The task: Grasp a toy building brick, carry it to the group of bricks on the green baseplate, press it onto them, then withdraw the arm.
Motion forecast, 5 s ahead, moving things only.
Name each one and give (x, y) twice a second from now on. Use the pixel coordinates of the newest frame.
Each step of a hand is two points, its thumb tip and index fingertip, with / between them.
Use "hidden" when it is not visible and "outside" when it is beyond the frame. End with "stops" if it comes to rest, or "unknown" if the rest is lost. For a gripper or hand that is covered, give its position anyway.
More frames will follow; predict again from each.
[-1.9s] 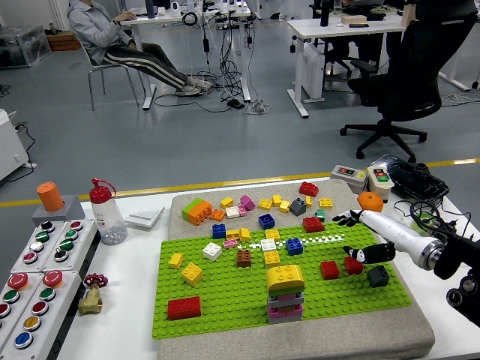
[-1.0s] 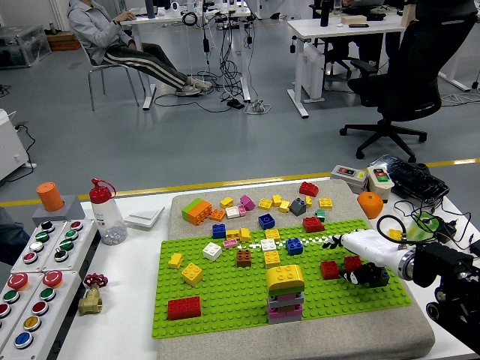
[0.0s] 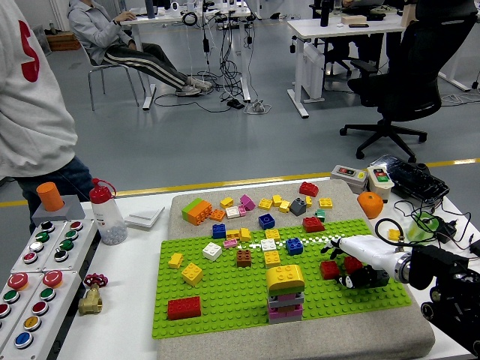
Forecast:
red square toy brick: (329, 270) (329, 270) (329, 271) (329, 270) (329, 261) (330, 240) (324, 223) (299, 239) (281, 252) (282, 260) (282, 262)
white and black robot hand: (335, 279)/(321, 252) (334, 279)/(322, 256) (334, 280)/(322, 259) (332, 279)/(323, 260) (331, 271)/(323, 252) (332, 249)/(325, 230) (325, 231)/(317, 213) (302, 248)/(289, 229) (286, 261)/(270, 242) (287, 269)/(272, 249) (286, 271)/(274, 251)

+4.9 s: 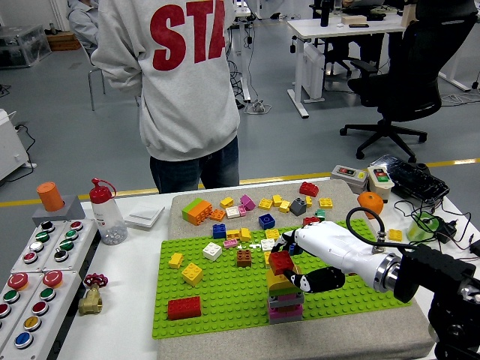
red square toy brick: (281, 263) (287, 258) (290, 257) (286, 263) (282, 267) (282, 268) (284, 268) stops
white and black robot hand: (285, 272)/(272, 251) (289, 268)/(279, 248) (292, 268)/(283, 247) (288, 273)/(280, 252) (284, 277)/(276, 255) (285, 278)/(277, 256) (286, 278)/(279, 256) (288, 278)/(281, 256) stops

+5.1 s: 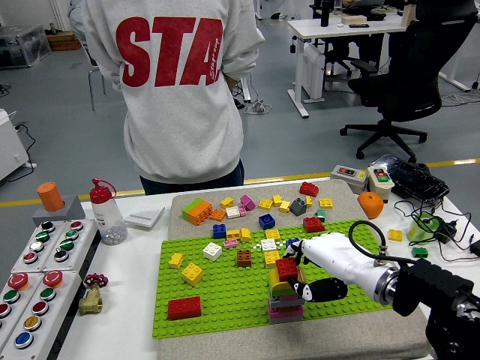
white and black robot hand: (289, 279)/(284, 256) (289, 280)/(284, 257) (290, 279)/(285, 256) (291, 280)/(286, 256) (291, 279)/(282, 255) (293, 277)/(279, 249) (291, 277)/(276, 246) (289, 262)/(278, 235) (290, 263)/(280, 246) (291, 269)/(281, 256) (292, 273)/(282, 261)
human hand with wristwatch: outside outside outside outside outside outside outside outside (255, 153)/(263, 161) (254, 190)/(270, 202) (243, 207)/(264, 224)

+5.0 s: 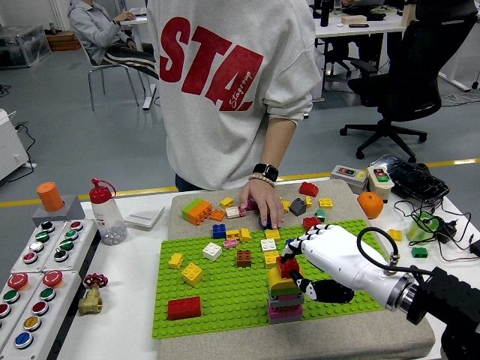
human hand with wristwatch: (243, 207)/(264, 224) (244, 208)/(258, 227) (244, 208)/(257, 227) (244, 209)/(257, 227) (244, 209)/(257, 227) (244, 209)/(257, 227) (244, 209)/(257, 227) (243, 209)/(257, 227) (243, 209)/(257, 227) (241, 211)/(256, 227) (229, 205)/(251, 213)

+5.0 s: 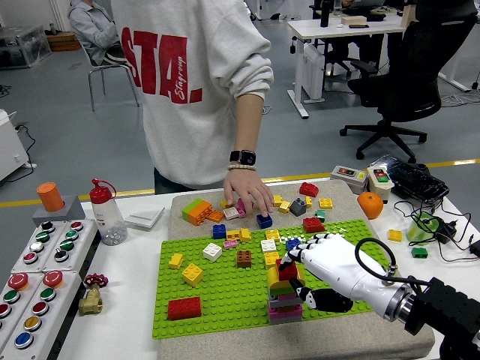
white and black robot hand: (292, 281)/(281, 268) (292, 280)/(281, 268) (292, 276)/(281, 266) (296, 263)/(285, 251) (318, 224)/(308, 210) (355, 198)/(348, 182) (410, 197)/(387, 181) (415, 202)/(385, 187) (417, 201)/(384, 186) (422, 195)/(393, 179) (421, 199)/(395, 182)
human hand with wristwatch: (229, 205)/(251, 213) (159, 176)/(167, 180) (134, 192)/(143, 195) outside outside outside outside outside outside outside outside

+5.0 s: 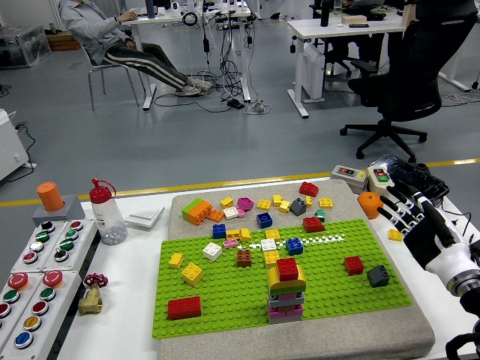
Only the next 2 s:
white and black robot hand: (421, 199)/(395, 182) (423, 205)/(395, 187) (430, 202)/(399, 189) (437, 200)/(405, 189) (442, 200)/(409, 187)

